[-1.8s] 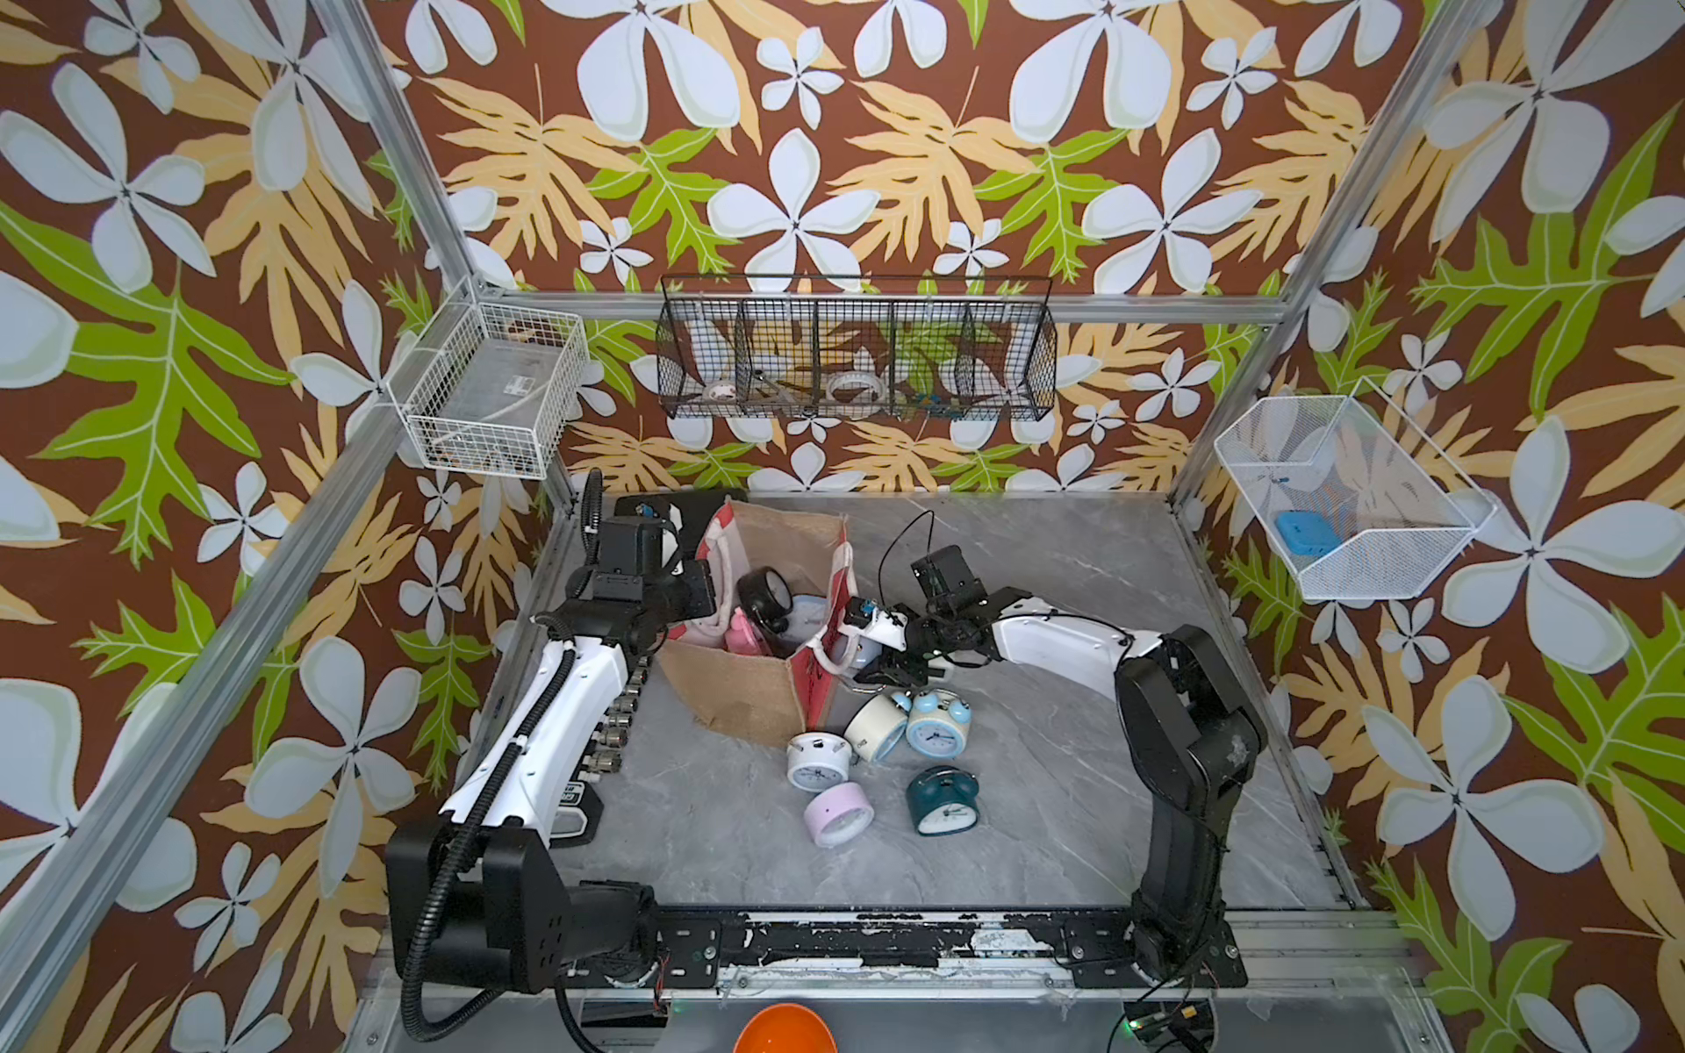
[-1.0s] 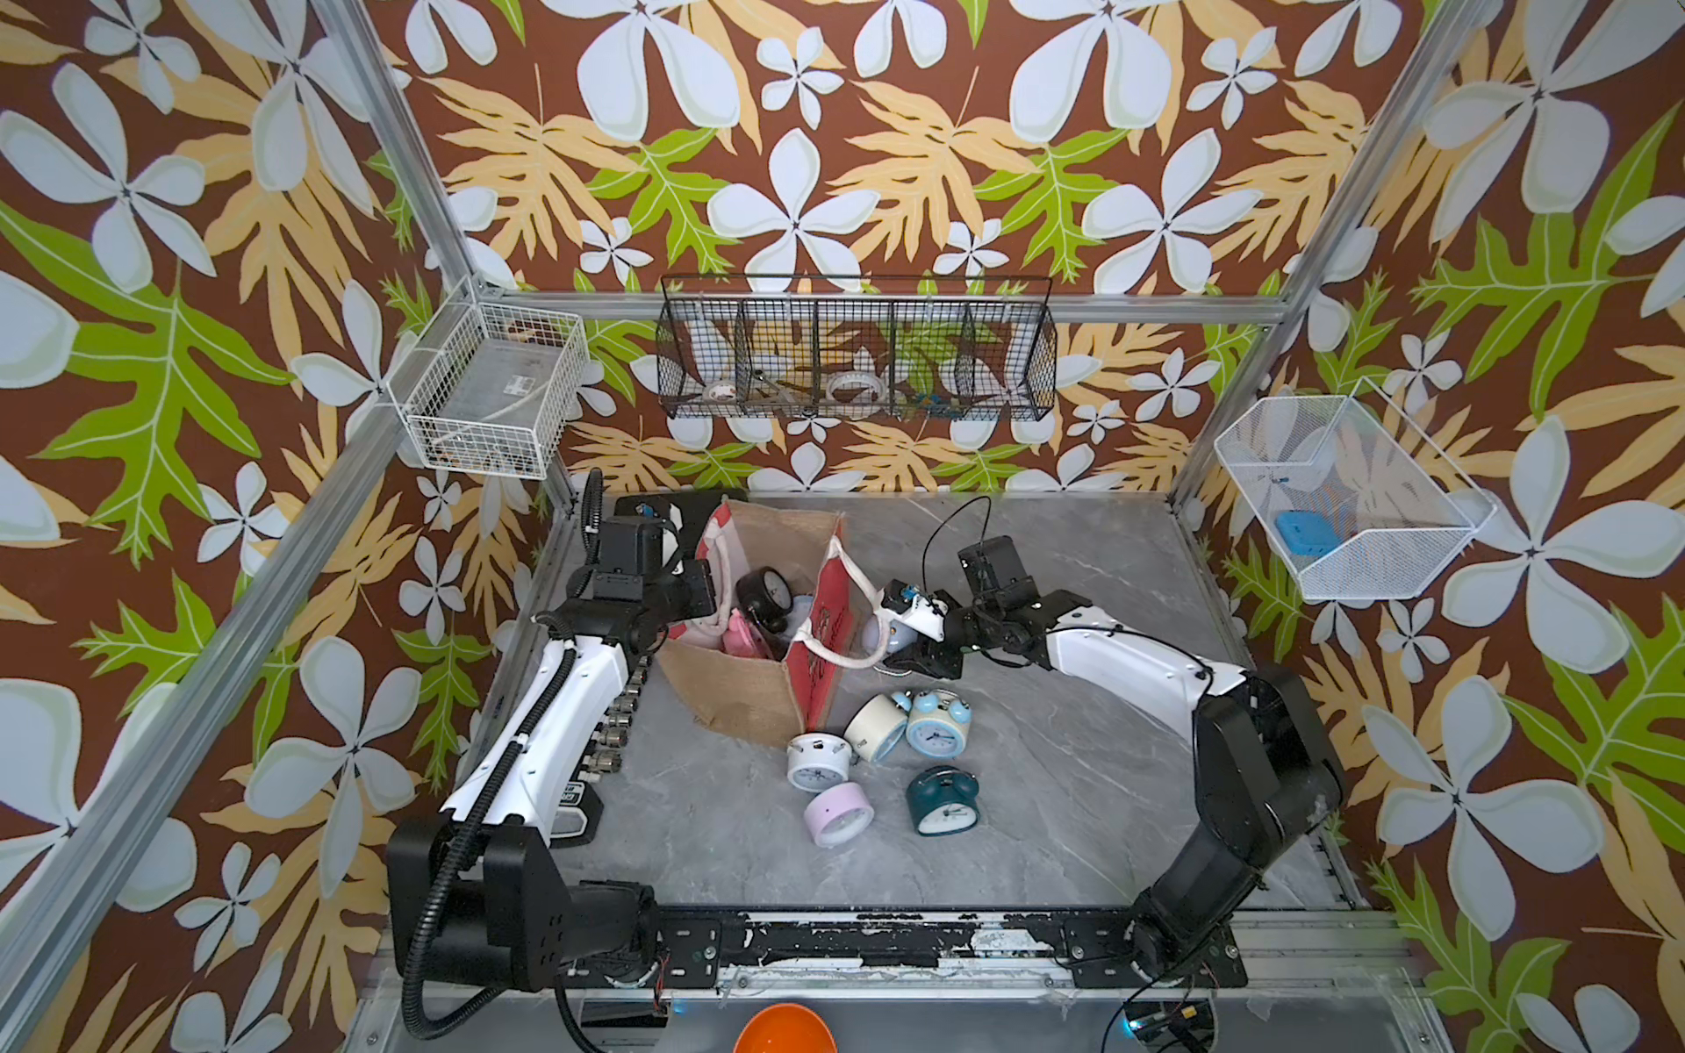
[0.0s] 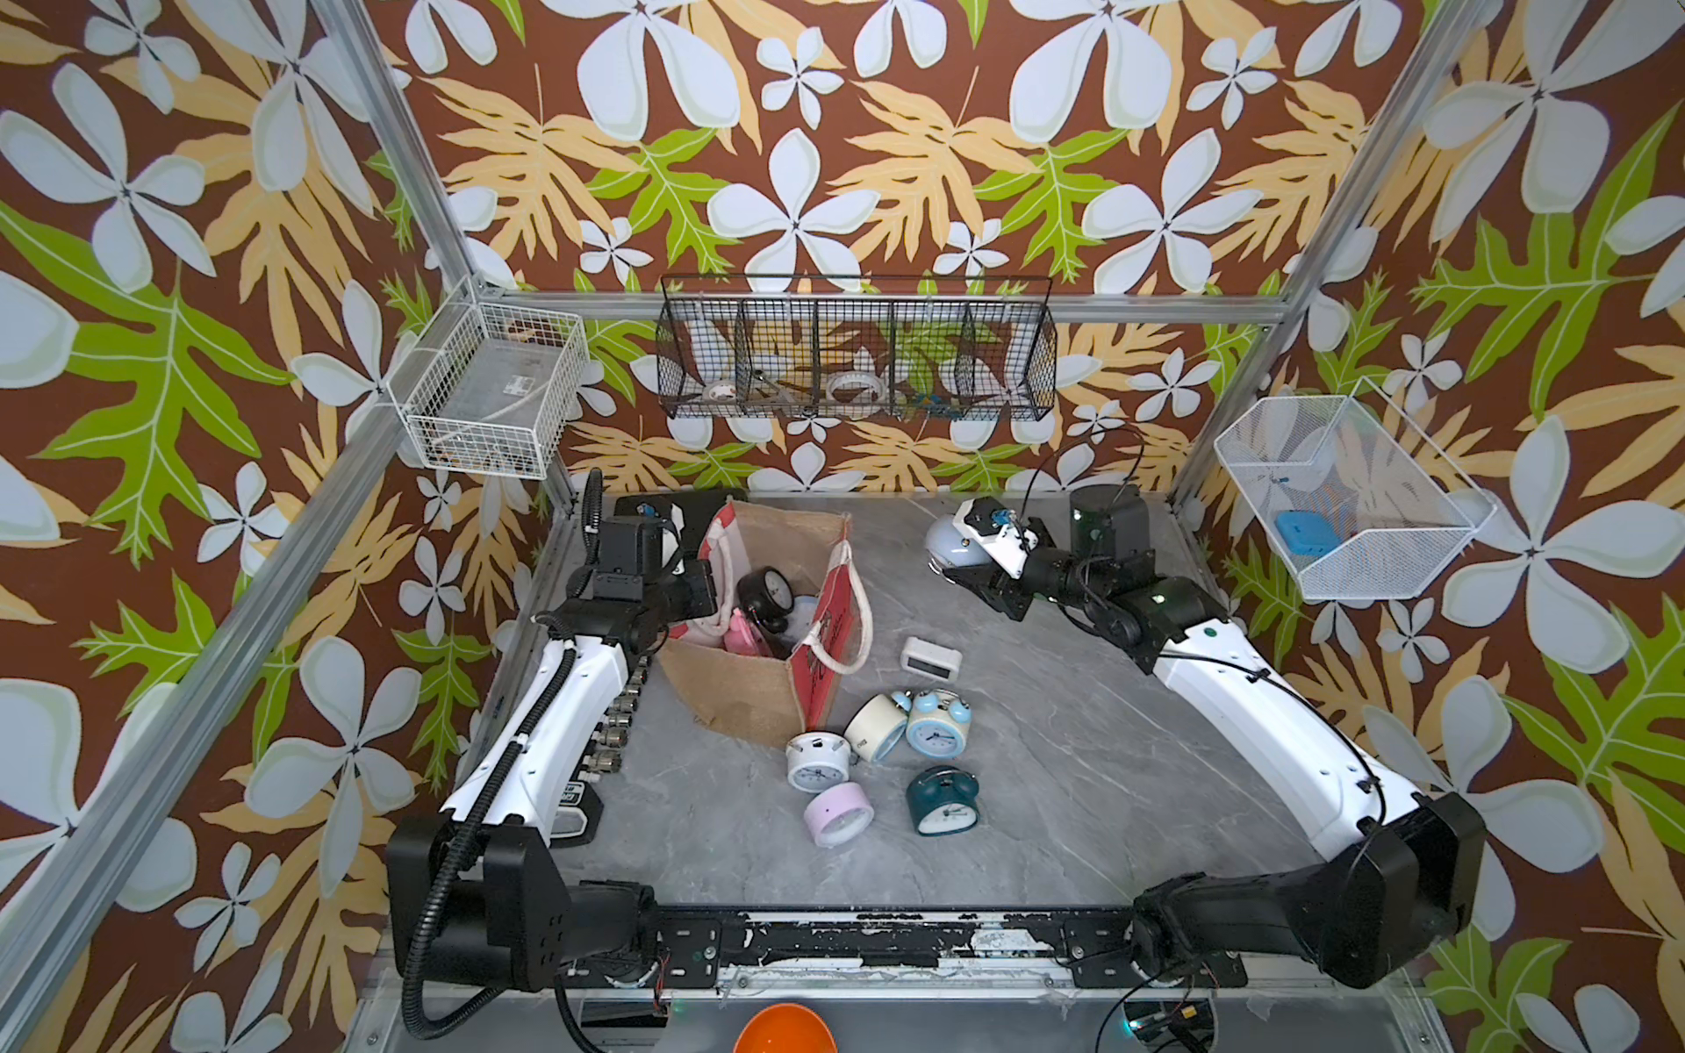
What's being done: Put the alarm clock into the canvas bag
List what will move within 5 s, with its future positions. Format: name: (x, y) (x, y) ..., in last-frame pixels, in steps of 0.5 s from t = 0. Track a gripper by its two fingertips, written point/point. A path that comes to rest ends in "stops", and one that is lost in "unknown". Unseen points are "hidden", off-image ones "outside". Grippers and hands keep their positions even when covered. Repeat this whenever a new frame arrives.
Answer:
silver-white round alarm clock: (956, 545) (827, 545) (758, 592) (737, 624) (732, 630) (749, 643) (774, 645) hidden hidden hidden (820, 631)
robot's right gripper: (945, 570)/(962, 540) (822, 568)/(837, 535) (749, 612)/(763, 587) (717, 648)/(730, 627) (709, 649)/(722, 629) (744, 650)/(756, 629) (772, 678)/(786, 656) (772, 701)/(785, 680) (762, 719)/(783, 682) (756, 662)/(781, 620) (798, 621)/(831, 582)

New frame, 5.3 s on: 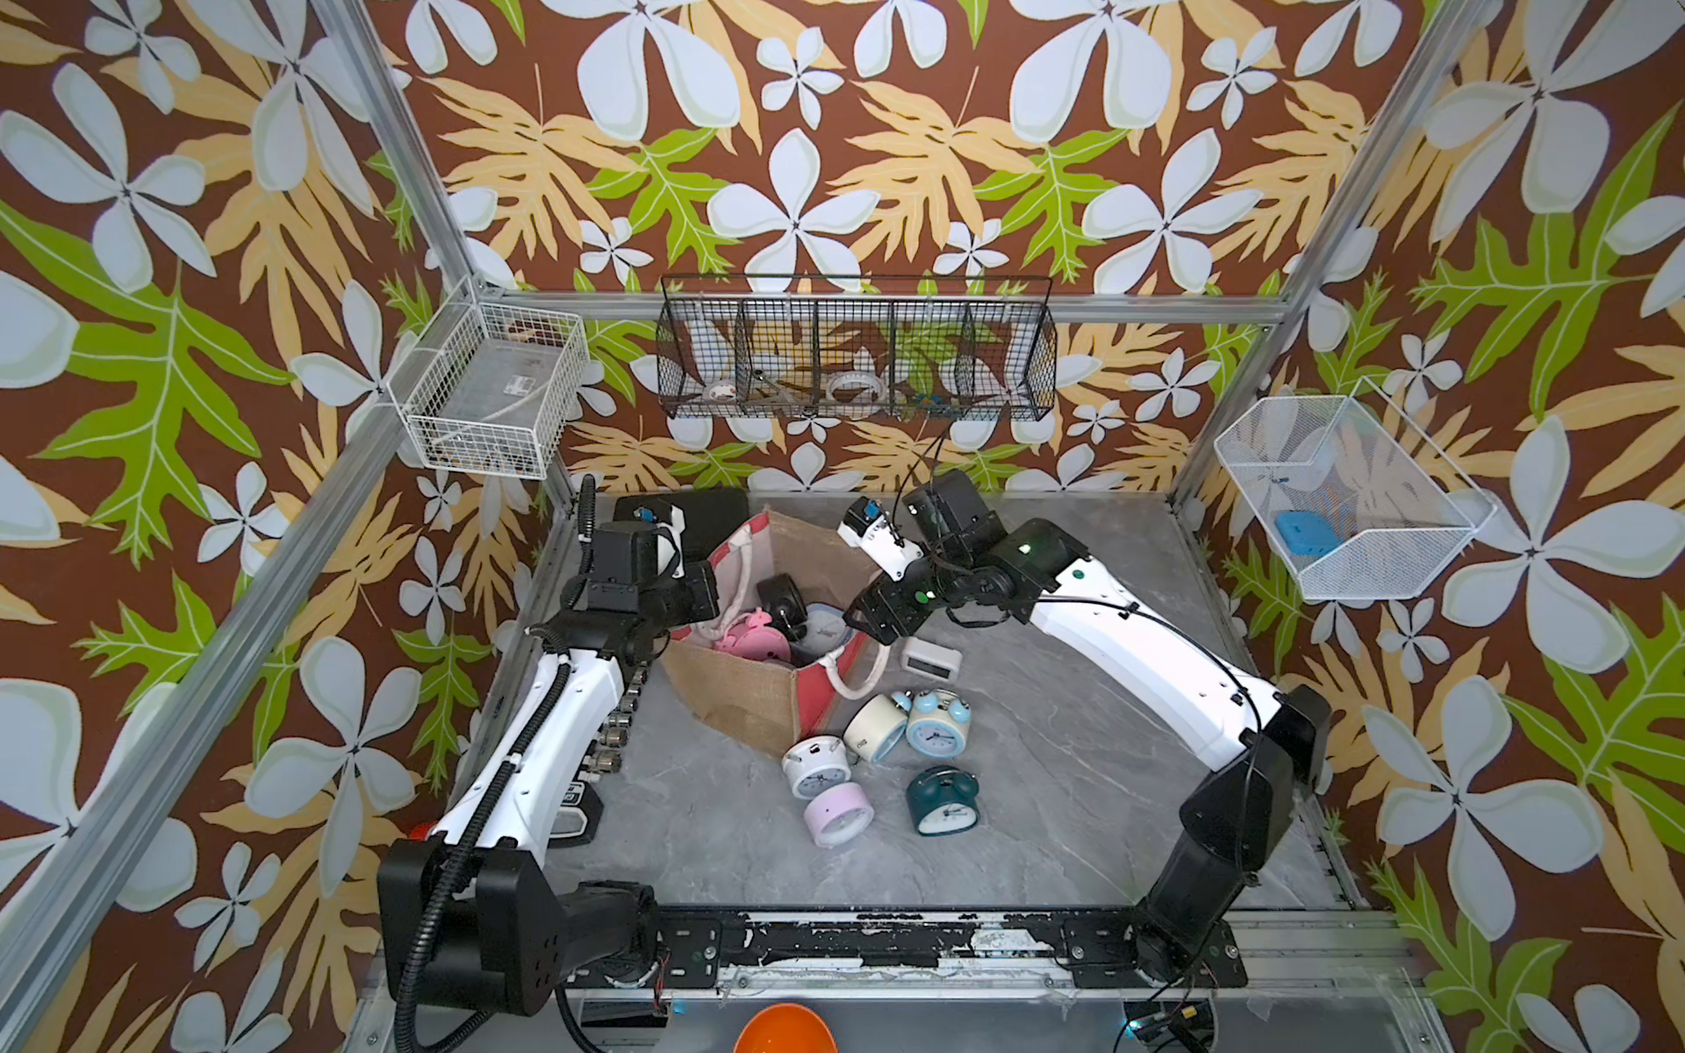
light blue alarm clock: (937, 724) (937, 724) (937, 724) (932, 722) (927, 720) (925, 713) (926, 691) (925, 632) (890, 571) (813, 560) (808, 574)
robot's right gripper: (847, 621)/(881, 585) (912, 668)/(942, 628) (931, 719)/(959, 676) (928, 733)/(951, 694) (925, 739)/(944, 705) (927, 731)/(941, 706) (932, 717)/(947, 693) (935, 659)/(954, 634) (888, 597)/(911, 572) (804, 577)/(826, 552) (815, 600)/(837, 577)

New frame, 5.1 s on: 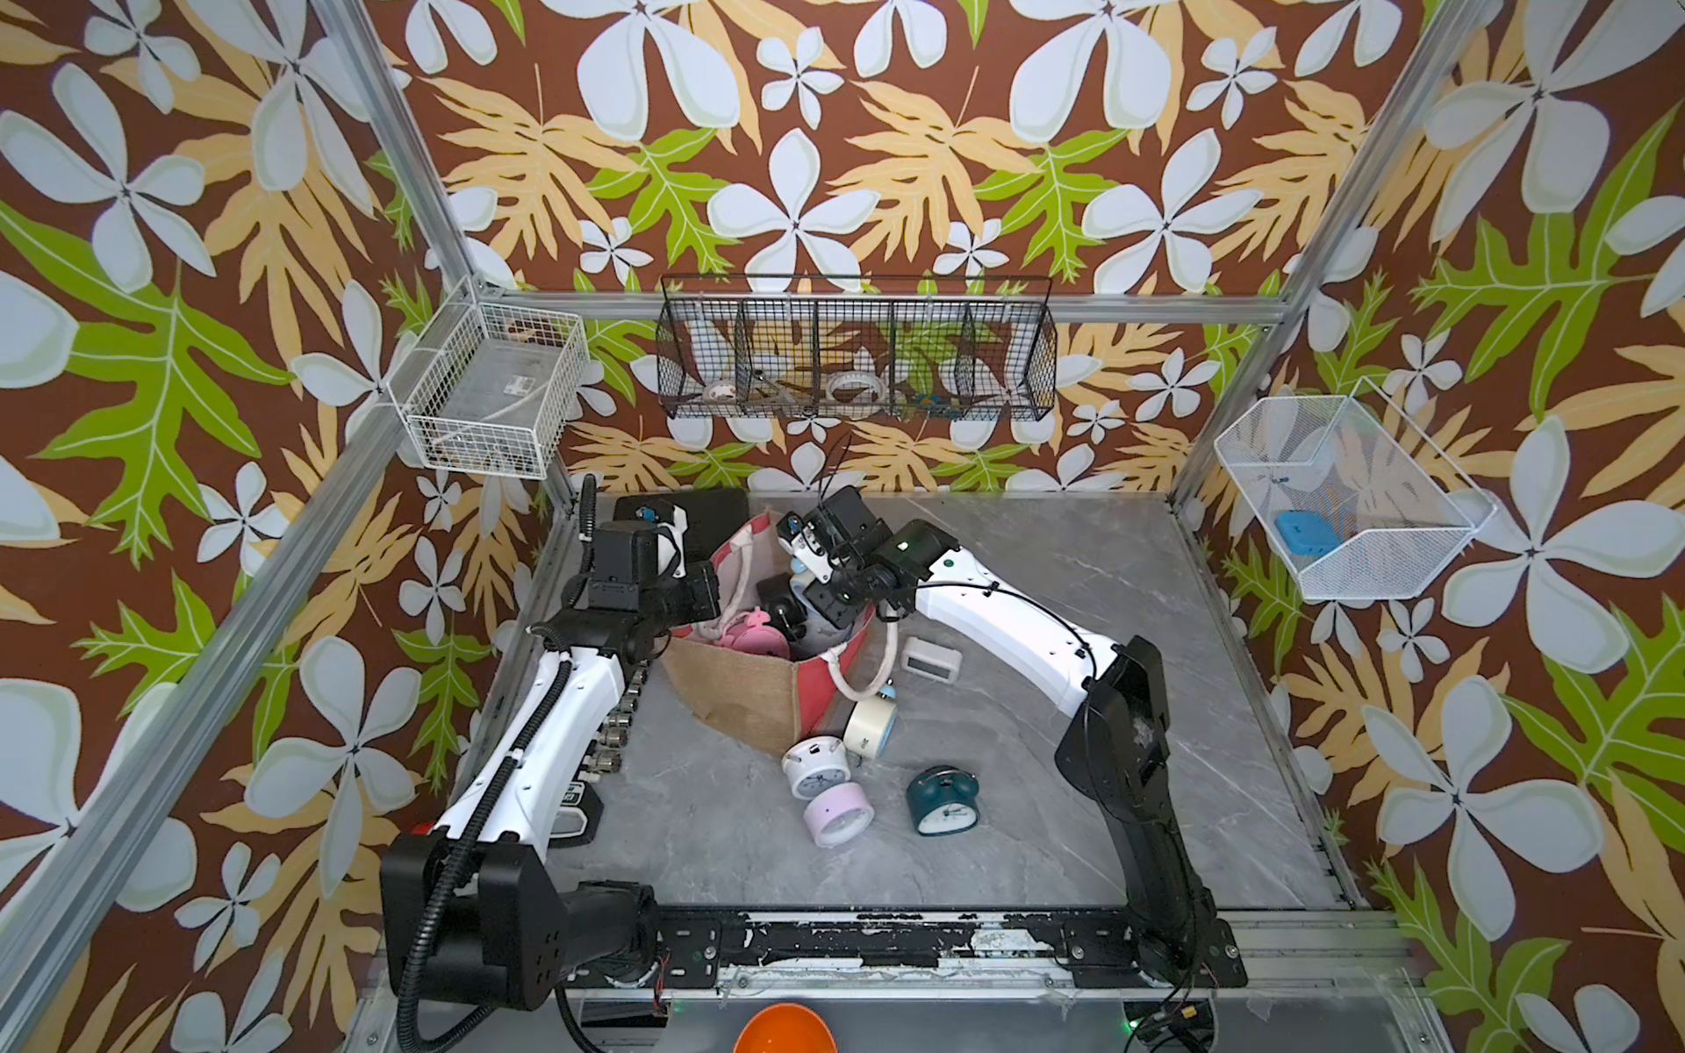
robot's right gripper: (818, 602)/(839, 579) (821, 615)/(841, 592) (813, 628)/(836, 600) (806, 619)/(838, 580) (795, 584)/(832, 546) (837, 564)/(876, 527) (918, 582)/(959, 554) (926, 637)/(963, 610) (918, 664)/(953, 637) (914, 671)/(945, 648) (917, 672)/(942, 653)

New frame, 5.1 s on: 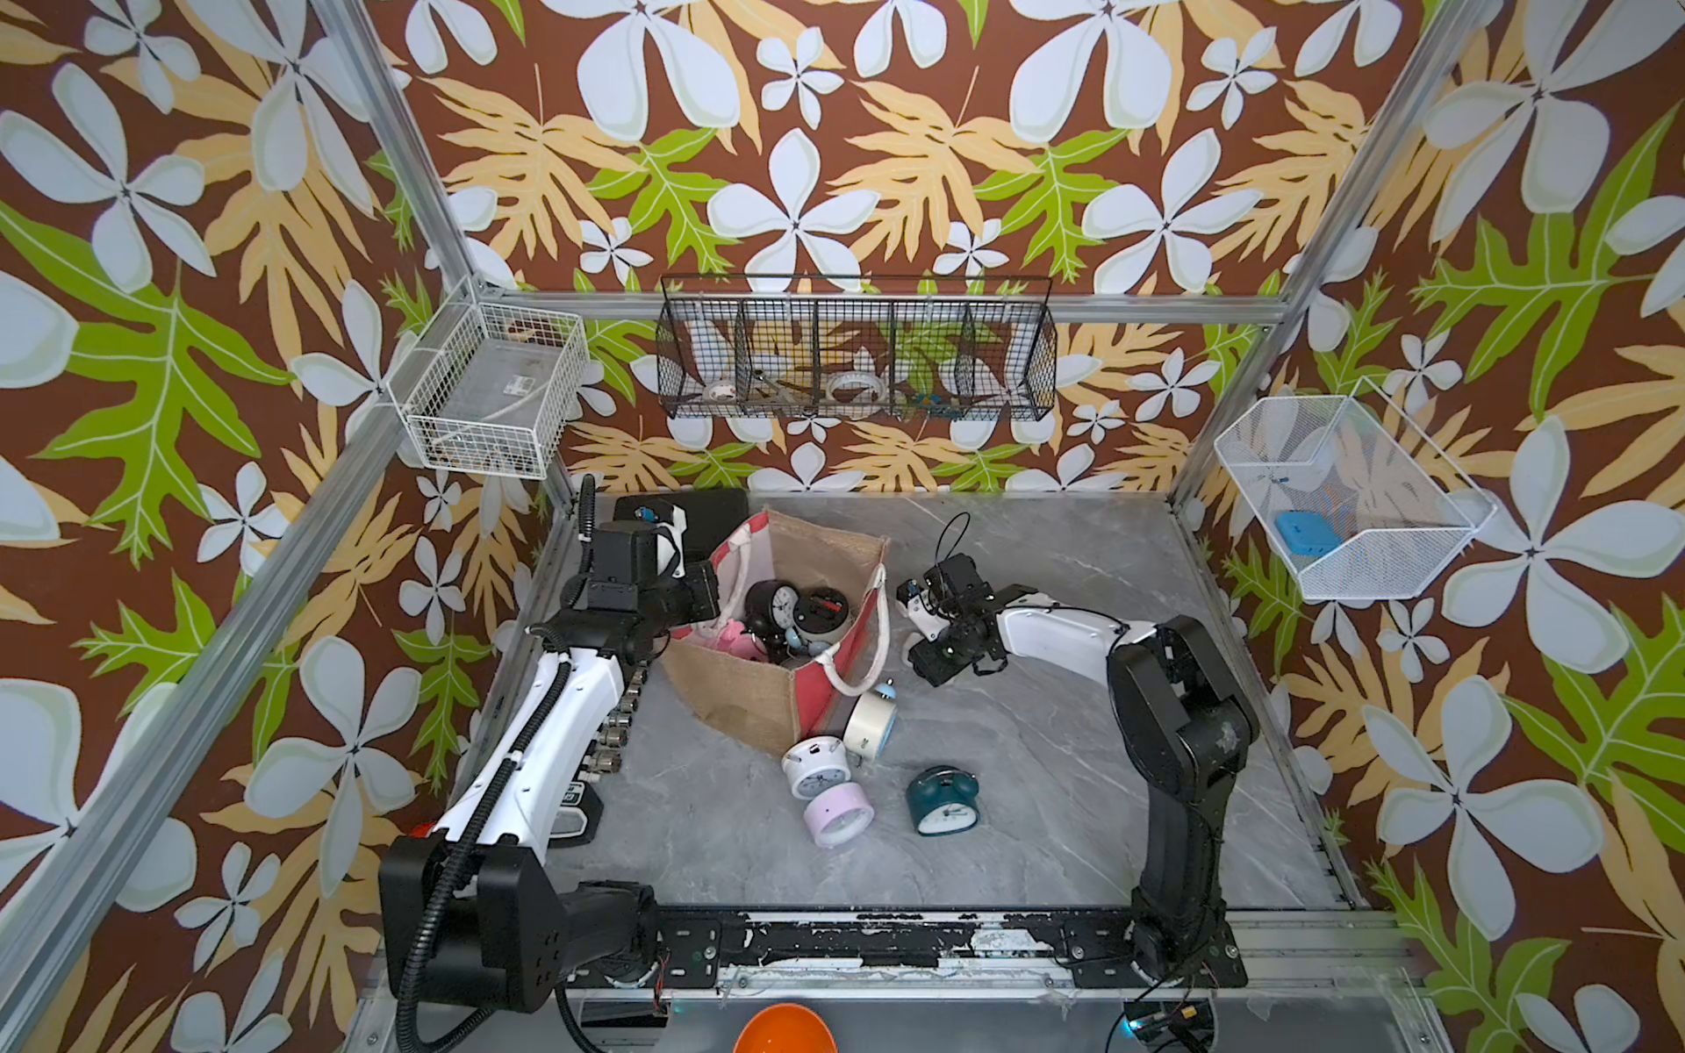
white rectangular digital clock: (935, 658) (937, 655) (940, 650) (936, 612) (919, 553) (843, 543) (785, 585) (769, 623) (771, 641) stops
robot's right gripper: (918, 671)/(941, 654) (920, 661)/(937, 648) (923, 648)/(936, 639) (933, 610)/(946, 602) (916, 556)/(929, 546) (835, 540)/(848, 528) (778, 599)/(788, 587) (775, 641)/(784, 631) (779, 661)/(794, 643) (768, 639)/(790, 615) (767, 619)/(790, 593)

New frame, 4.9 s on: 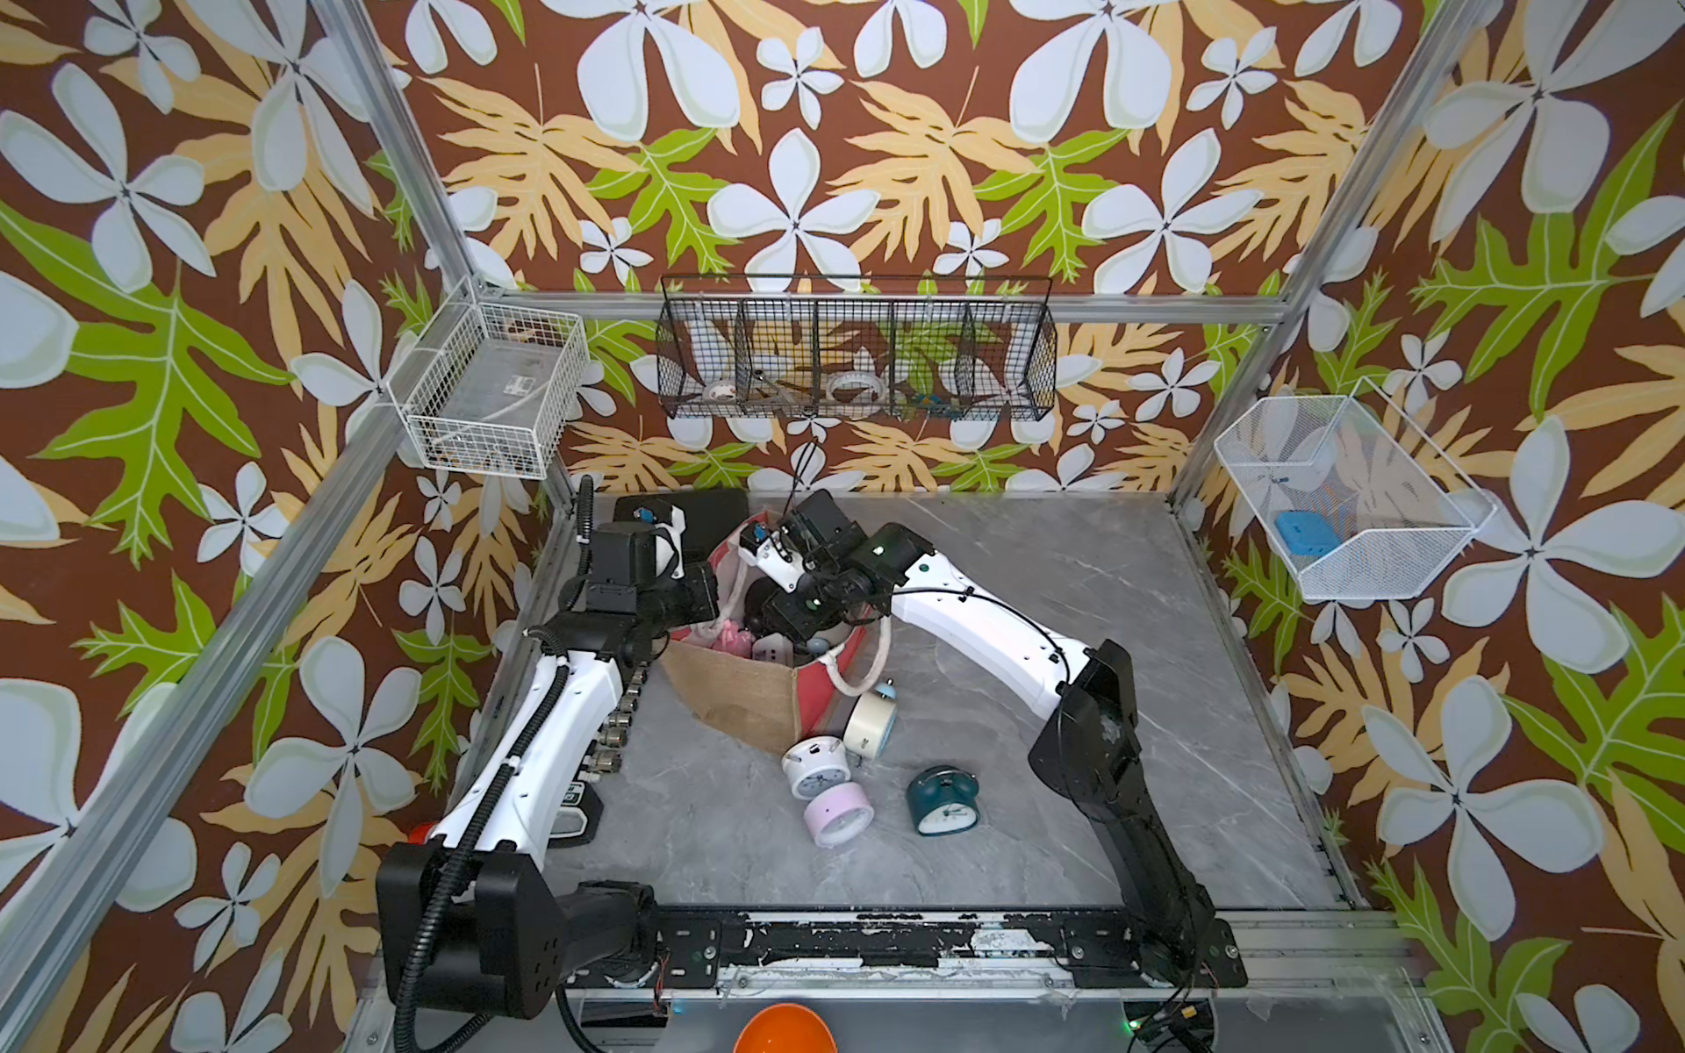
dark teal alarm clock: (943, 800) (943, 800) (943, 800) (943, 800) (943, 800) (943, 800) (943, 800) (941, 795) (937, 787) (932, 753) (903, 695)
robot's right gripper: (767, 625)/(790, 599) (784, 607)/(808, 579) (851, 615)/(873, 586) (911, 699)/(925, 661) (935, 773)/(934, 717) (948, 796)/(942, 737) (947, 828)/(940, 775) (938, 831)/(932, 784) (932, 806)/(928, 771) (928, 773)/(926, 736) (895, 707)/(904, 670)

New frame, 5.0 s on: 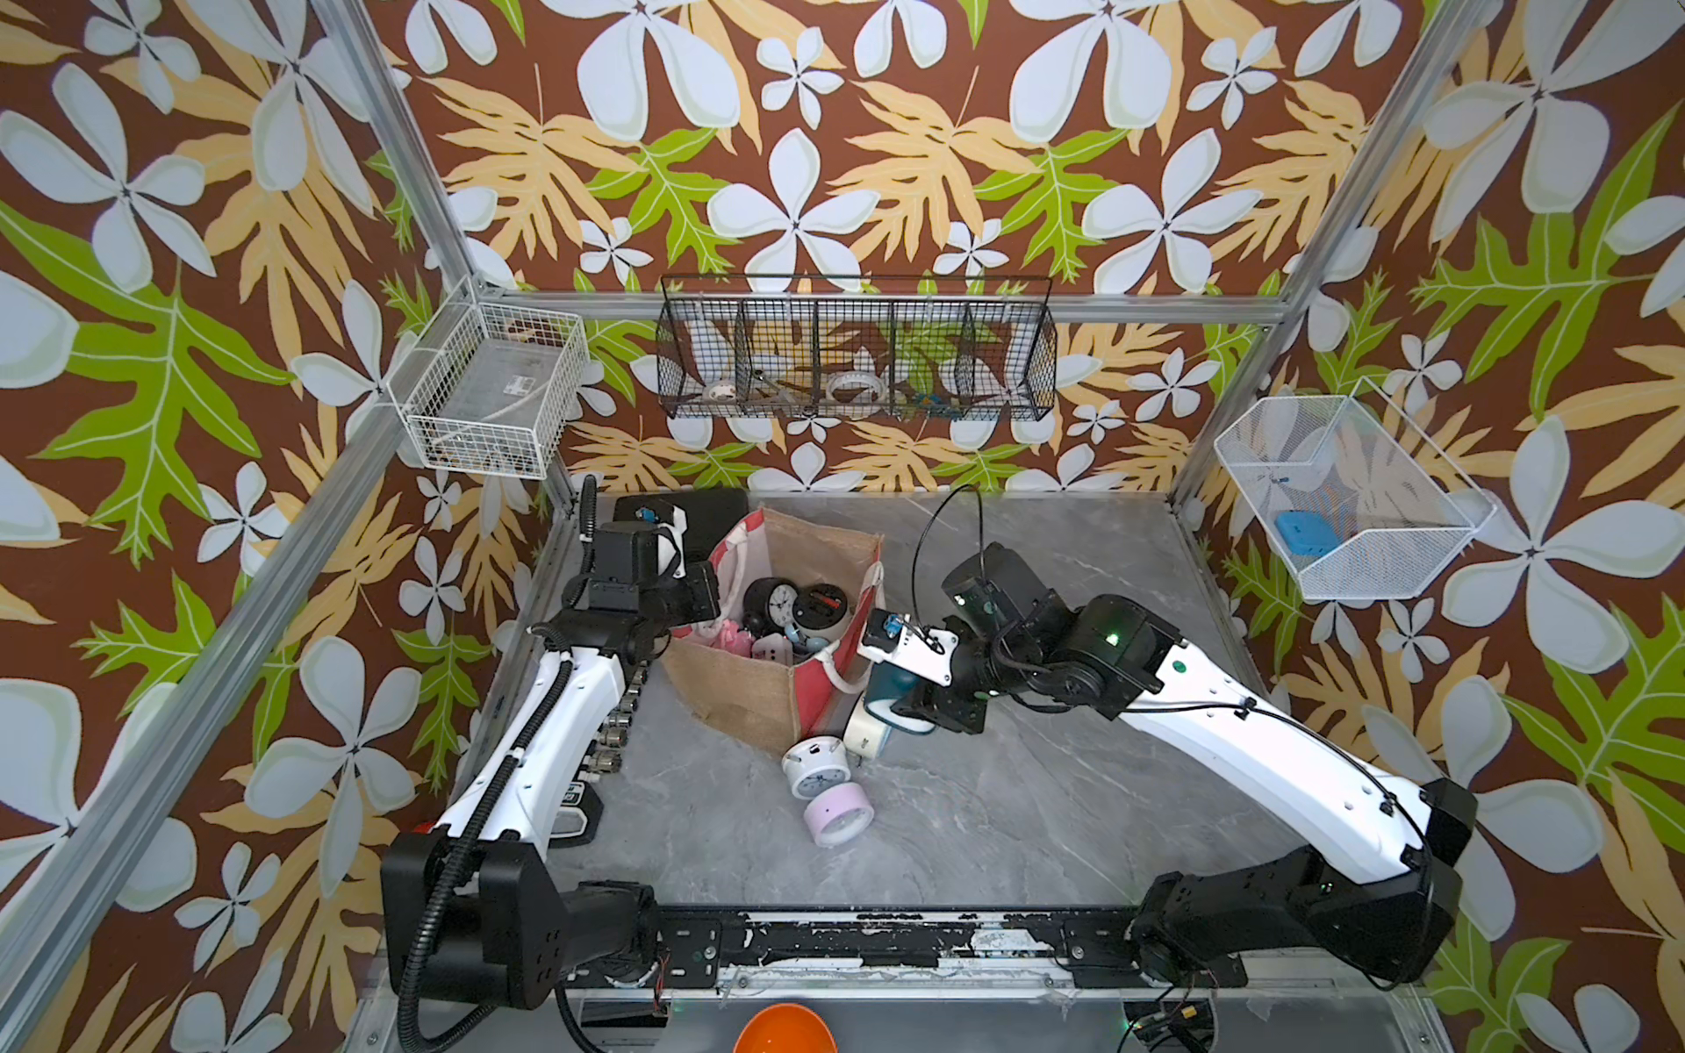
dark teal alarm clock: (903, 695) (839, 625) (768, 607) (755, 633) (765, 655) (779, 661) (790, 655) stops
robot's right gripper: (895, 708)/(904, 670) (834, 628)/(853, 597) (744, 603)/(767, 580) (747, 658)/(767, 635) (755, 693)/(774, 671) (763, 681)/(789, 652) (761, 646)/(794, 610) (799, 625)/(826, 581) (837, 679)/(845, 627) (858, 758)/(847, 703) (858, 824)/(841, 774)

